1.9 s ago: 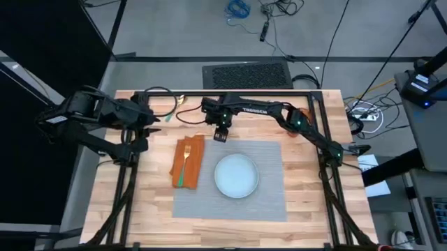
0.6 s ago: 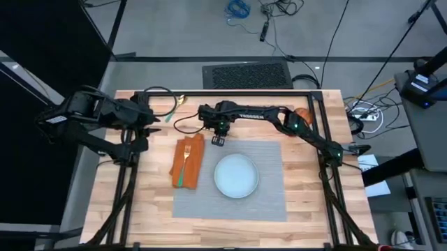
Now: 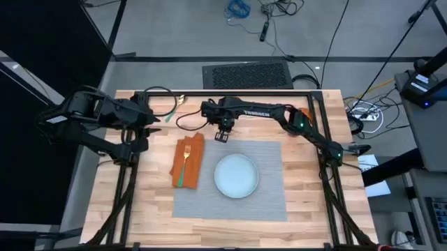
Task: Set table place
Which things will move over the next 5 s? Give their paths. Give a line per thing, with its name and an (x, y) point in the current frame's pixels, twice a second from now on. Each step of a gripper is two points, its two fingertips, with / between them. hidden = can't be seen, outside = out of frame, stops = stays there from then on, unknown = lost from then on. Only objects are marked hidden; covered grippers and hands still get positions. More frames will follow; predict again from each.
gold knife: hidden (232, 125) (240, 134) (248, 142) (258, 156) (271, 173) (278, 187) (275, 191) (272, 190) (274, 186) (270, 185)
right gripper: (222, 119)/(223, 116) (230, 126)/(232, 123) (238, 135)/(240, 132) (246, 144)/(248, 141) (257, 157)/(259, 155) (269, 174)/(272, 172) (277, 187)/(279, 186) (274, 191)/(277, 190) (271, 189)/(274, 188) (272, 186)/(275, 186) (268, 185)/(271, 184)

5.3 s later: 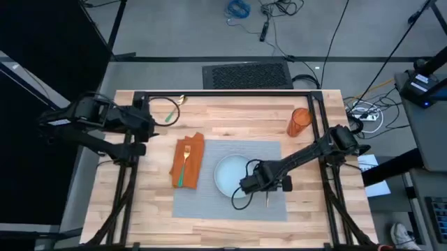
left gripper: (160, 134)/(159, 125) (158, 132)/(157, 123) (158, 132)/(157, 123) (158, 132)/(157, 123) (156, 123)/(154, 115) (170, 112)/(166, 105) (174, 110)/(168, 104) (178, 110)/(171, 104) (178, 110)/(172, 105) stops
right gripper: (266, 183)/(269, 183) (264, 183)/(267, 183) (263, 183)/(267, 183) (261, 185)/(268, 183) (256, 189)/(264, 183) (251, 190)/(256, 181) (247, 189)/(249, 179) (249, 185)/(249, 175) (244, 184)/(245, 177) stops

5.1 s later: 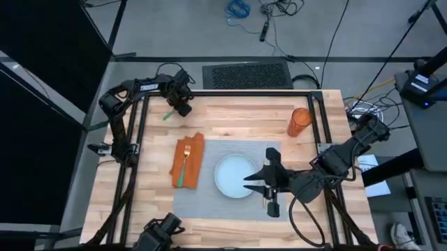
gold spoon with green handle: (176, 108) (183, 109) (192, 114) (213, 130) (239, 146) (264, 168) (276, 174) (272, 178) (271, 171) (269, 171) (267, 170)
left gripper: (177, 109)/(175, 107) (184, 110)/(181, 108) (193, 114)/(190, 112) (214, 130)/(211, 128) (240, 146)/(237, 144) (265, 167)/(262, 166) (277, 173)/(274, 172) (274, 177)/(271, 176) (273, 171)/(270, 169) (270, 170)/(267, 169) (269, 169)/(266, 168)
right gripper: (243, 186)/(243, 179) (246, 192)/(246, 185) (252, 200)/(252, 193) (270, 217)/(269, 209) (291, 230)/(288, 223) (296, 220)/(293, 213) (308, 209)/(305, 201) (308, 207)/(305, 200) (306, 206)/(303, 198) (305, 203)/(302, 195) (300, 192)/(300, 185)

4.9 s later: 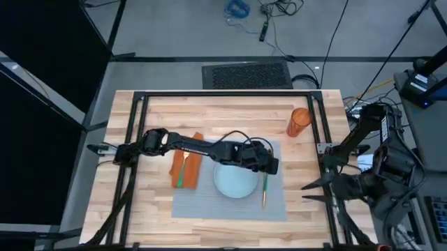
gold spoon with green handle: (267, 170) (266, 158) (265, 148) (265, 150) (266, 153) (263, 153) (261, 153) (262, 158) (262, 166) (262, 168) (262, 170)
left gripper: (269, 169)/(266, 168) (268, 158)/(265, 156) (266, 149)/(264, 146) (265, 151)/(264, 148) (266, 154)/(265, 151) (263, 154)/(263, 151) (261, 154)/(261, 151) (262, 159)/(261, 156) (262, 166)/(262, 164) (262, 169)/(261, 166) (261, 172)/(262, 167)
right gripper: (302, 197)/(300, 189) (285, 181)/(286, 176) (277, 164)/(279, 160) (275, 151)/(277, 147) (270, 147)/(273, 142) (270, 147)/(273, 141) (270, 147)/(274, 141) (270, 149)/(273, 142) (270, 150)/(272, 144) (271, 152)/(272, 148) (271, 154)/(272, 151)

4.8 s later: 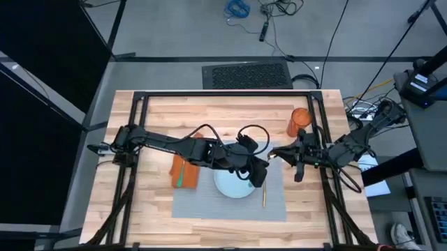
gold spoon with green handle: (262, 169) (262, 172) (271, 177) (280, 181) (287, 184) (289, 183) (282, 184) (276, 184) stops
left gripper: (262, 169)/(261, 167) (260, 175)/(264, 167) (253, 183)/(257, 174) (245, 190)/(249, 181) (235, 199)/(239, 191) (220, 211)/(225, 203) (209, 223)/(214, 215) stops
right gripper: (271, 153)/(272, 150) (271, 155)/(272, 152) (277, 160)/(278, 157) (283, 166)/(284, 162) (288, 169)/(289, 166) (288, 170)/(290, 167) (280, 170)/(282, 167) (271, 170)/(274, 168) stops

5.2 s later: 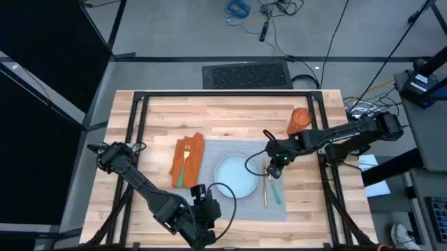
left gripper: (207, 226)/(212, 218) (208, 221)/(213, 213) (207, 220)/(212, 212) (205, 225)/(211, 217) (203, 228)/(209, 220) (201, 231)/(207, 224) (199, 238)/(205, 229) (199, 243)/(205, 233) (199, 249)/(205, 236) stops
right gripper: (267, 169)/(275, 165) (267, 176)/(275, 172) (267, 179)/(274, 176) (267, 179)/(274, 176) (268, 179)/(273, 176) (271, 176)/(275, 175) (275, 174)/(278, 173) (273, 174)/(277, 173) (272, 174)/(275, 172) (270, 174)/(277, 172) (275, 171)/(281, 168)

